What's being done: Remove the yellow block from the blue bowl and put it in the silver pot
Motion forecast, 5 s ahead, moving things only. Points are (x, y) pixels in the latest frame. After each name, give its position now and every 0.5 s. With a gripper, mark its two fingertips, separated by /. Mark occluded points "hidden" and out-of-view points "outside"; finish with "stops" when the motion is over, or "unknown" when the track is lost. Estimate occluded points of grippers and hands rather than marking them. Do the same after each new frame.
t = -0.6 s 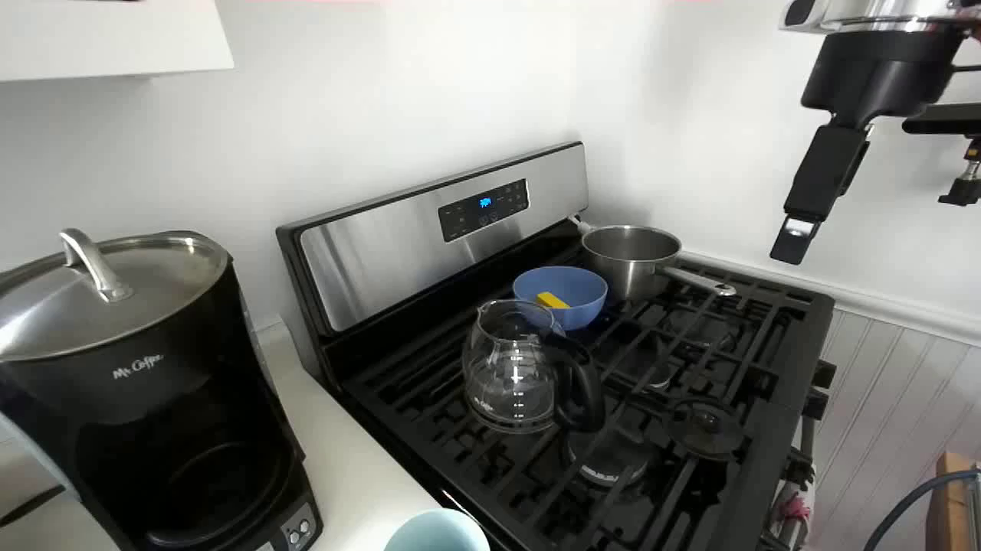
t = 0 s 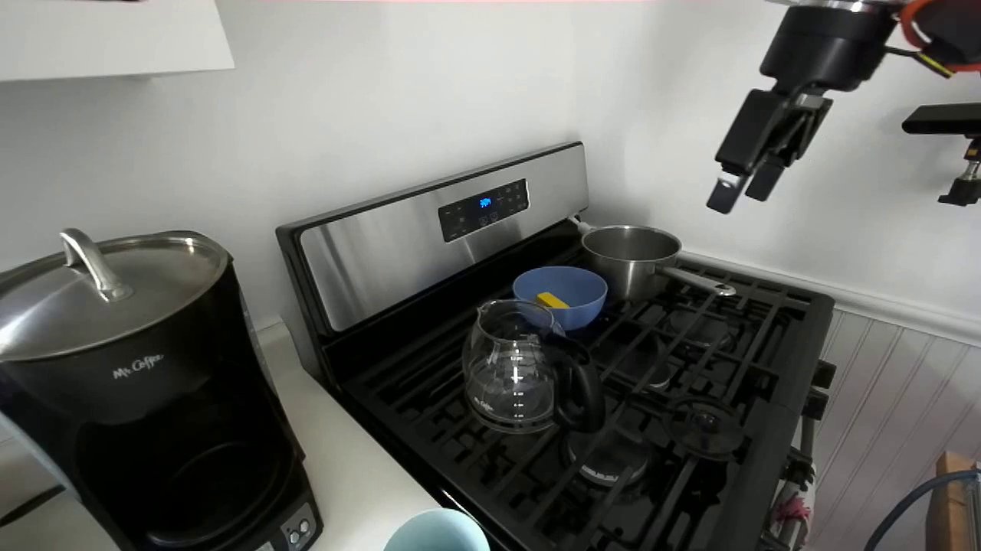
gripper: (752, 197)/(716, 209) (688, 210)/(643, 219) (660, 231)/(616, 242) (631, 234)/(593, 248) (619, 239)/(583, 254) (615, 241)/(580, 256) (594, 266)/(562, 283) (578, 284)/(551, 301) (579, 287)/(552, 304) (576, 291)/(552, 306) (567, 299)/(557, 306)

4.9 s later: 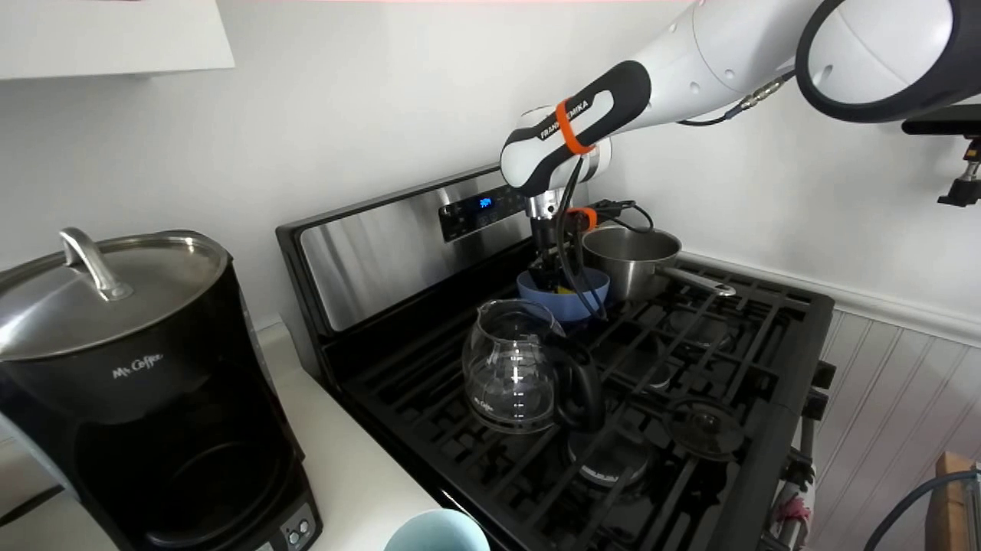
yellow block: (561, 294) (567, 287) (574, 280) (591, 272) (607, 263) (621, 252) (620, 238) (618, 235) (620, 242) (621, 246) hidden
gripper: (568, 298)/(556, 306) (564, 300)/(555, 305) (569, 278)/(560, 283) (609, 256)/(596, 260) (625, 254)/(610, 257) (623, 253)/(608, 254) (623, 240)/(608, 240) (624, 236)/(609, 236) (629, 241)/(615, 241) (636, 248)/(612, 248) (645, 242)/(603, 243)

